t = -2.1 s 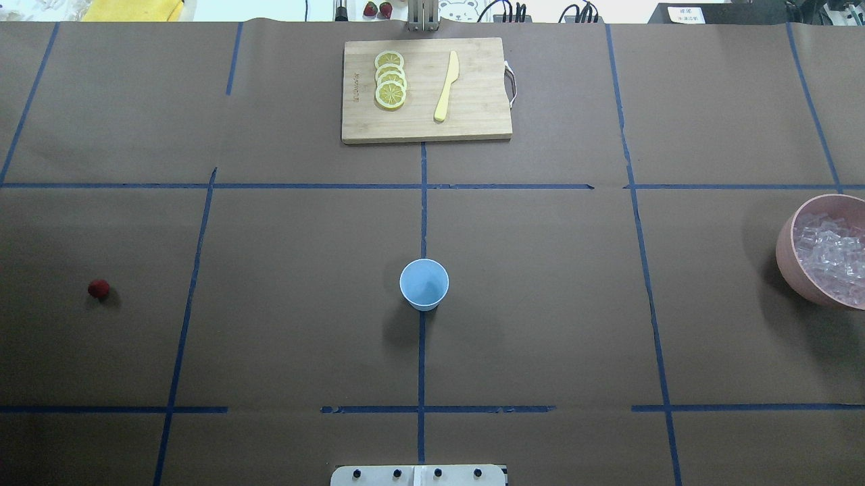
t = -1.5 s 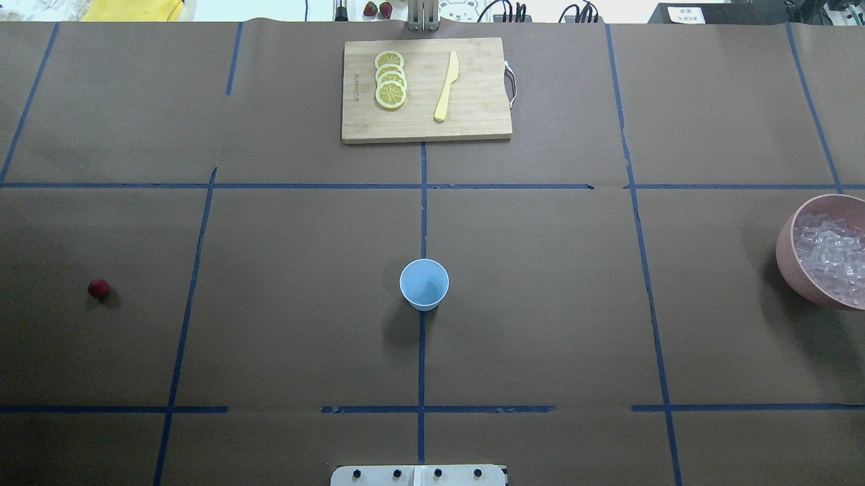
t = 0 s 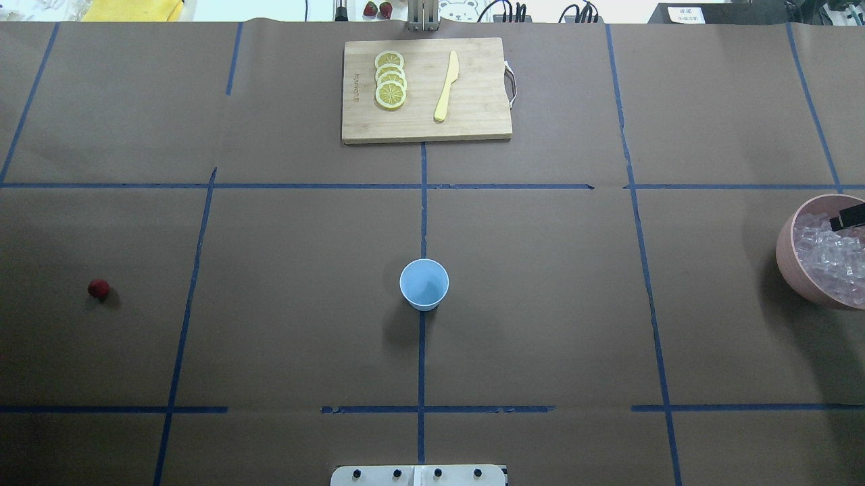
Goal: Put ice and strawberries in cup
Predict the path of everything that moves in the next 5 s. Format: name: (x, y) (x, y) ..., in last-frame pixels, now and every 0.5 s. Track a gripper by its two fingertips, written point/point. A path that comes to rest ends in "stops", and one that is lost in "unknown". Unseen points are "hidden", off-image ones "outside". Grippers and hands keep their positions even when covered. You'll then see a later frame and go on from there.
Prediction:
clear ice cube: (845, 246) (845, 246) (845, 246) (845, 246) (845, 246) (845, 246) (842, 230) (826, 190) (730, 168) (610, 180) (516, 217)
right gripper: (833, 227)/(852, 223) (826, 231)/(846, 227) (825, 235)/(845, 231) (827, 240)/(847, 236) (833, 244)/(851, 240) (838, 243)/(852, 240) (836, 228)/(848, 225) (819, 188)/(833, 184) (720, 166)/(738, 161) (599, 179)/(620, 174) (505, 215)/(526, 212)

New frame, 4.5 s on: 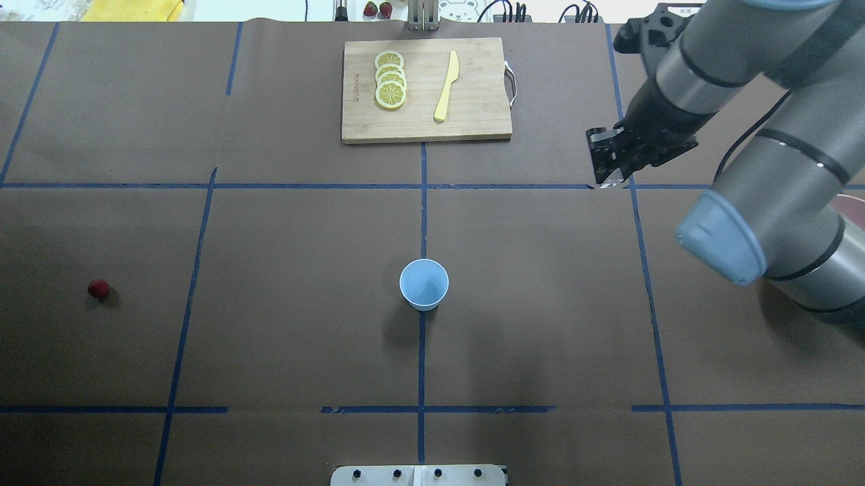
clear ice cube: (612, 180) (517, 216) (454, 247) (420, 272) (424, 287) stops
right gripper: (601, 178)/(623, 173) (506, 214)/(528, 211) (443, 244)/(464, 243) (409, 268)/(431, 268) (404, 277)/(435, 277) (427, 242)/(479, 238) (535, 223)/(588, 217) (681, 217)/(724, 210) (809, 214)/(843, 207) (834, 231)/(860, 228) (834, 231)/(860, 229)

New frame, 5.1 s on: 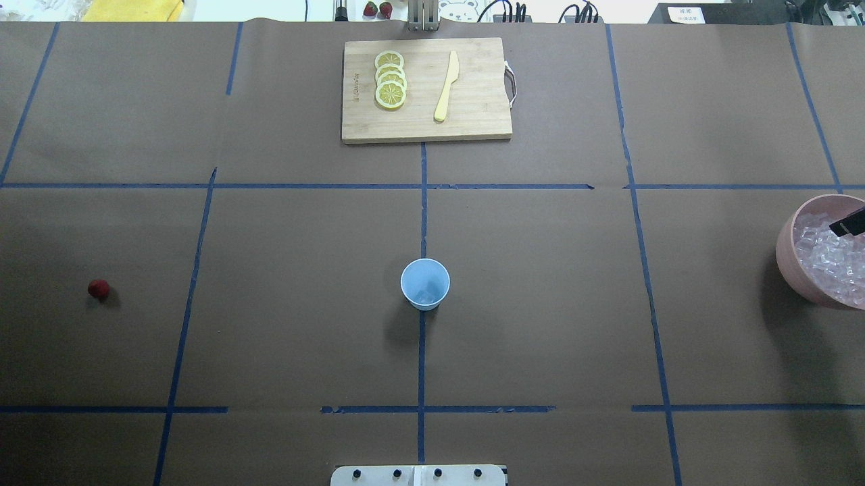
clear ice cube: (827, 263) (827, 263) (827, 263) (827, 263) (827, 263) (827, 263) (812, 249) (772, 215) (658, 216) (550, 234) (462, 265)
right gripper: (834, 231)/(860, 229) (815, 238)/(836, 237) (815, 252)/(835, 251) (816, 260)/(835, 260) (816, 263)/(833, 263) (819, 260)/(835, 260) (803, 245)/(820, 244) (762, 211)/(779, 208) (649, 212)/(665, 209) (539, 229)/(558, 227) (450, 259)/(472, 259)

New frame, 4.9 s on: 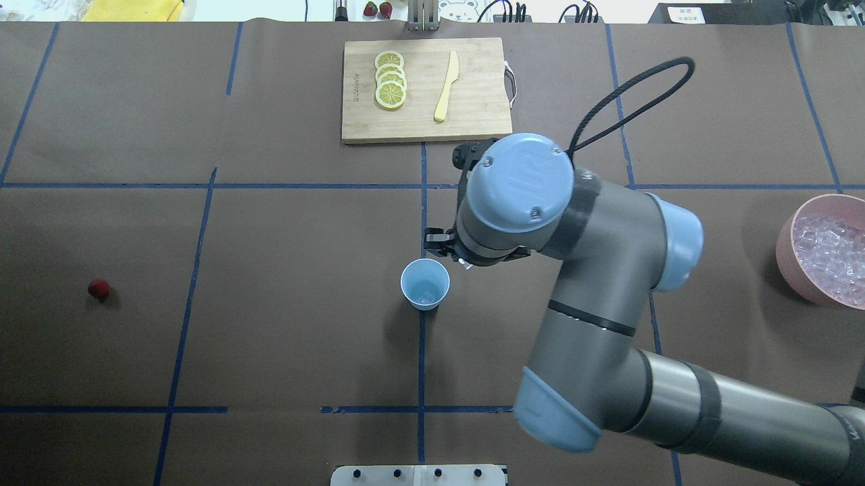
clear ice cube: (465, 263) (446, 274) (427, 286) (418, 292) stops
right gripper: (454, 258)/(474, 258) (434, 266)/(460, 266) (413, 275)/(447, 275) (423, 268)/(468, 268) (475, 244)/(535, 243) (638, 226)/(682, 216) (780, 229)/(815, 220) (815, 252)/(842, 249) (846, 271)/(864, 272) stops

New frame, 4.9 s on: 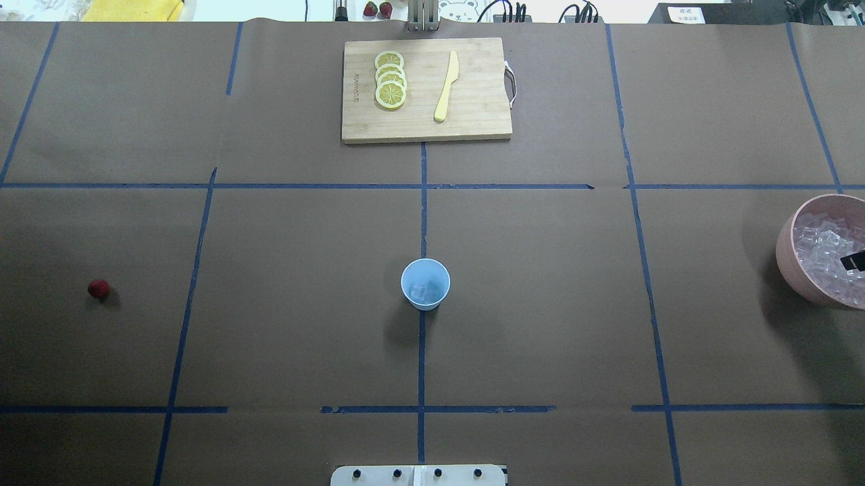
clear ice cube: (852, 279) (852, 279) (852, 279) (852, 279) (852, 279) (853, 276) (838, 245) (789, 194) (670, 192) (523, 211) (462, 247)
right gripper: (845, 266)/(864, 267) (845, 267)/(864, 269) (843, 269)/(862, 270) (841, 271)/(860, 272) (840, 272)/(859, 274) (845, 268)/(861, 269) (829, 238)/(846, 237) (778, 188)/(797, 184) (661, 185)/(681, 181) (512, 205)/(535, 203) (450, 240)/(473, 239)

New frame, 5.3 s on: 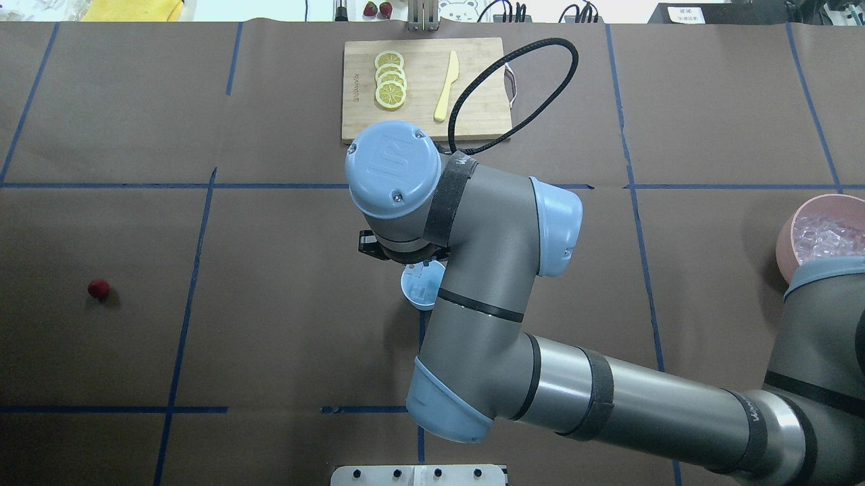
left gripper: outside outside outside outside outside outside outside (26, 234)/(5, 227) (74, 261)/(52, 258) (122, 289)/(97, 289) (122, 293)/(97, 291)
right gripper: (409, 263)/(432, 263) (405, 263)/(437, 263) (401, 260)/(442, 260) (456, 214)/(516, 211) (634, 157)/(694, 144) outside outside outside outside outside outside

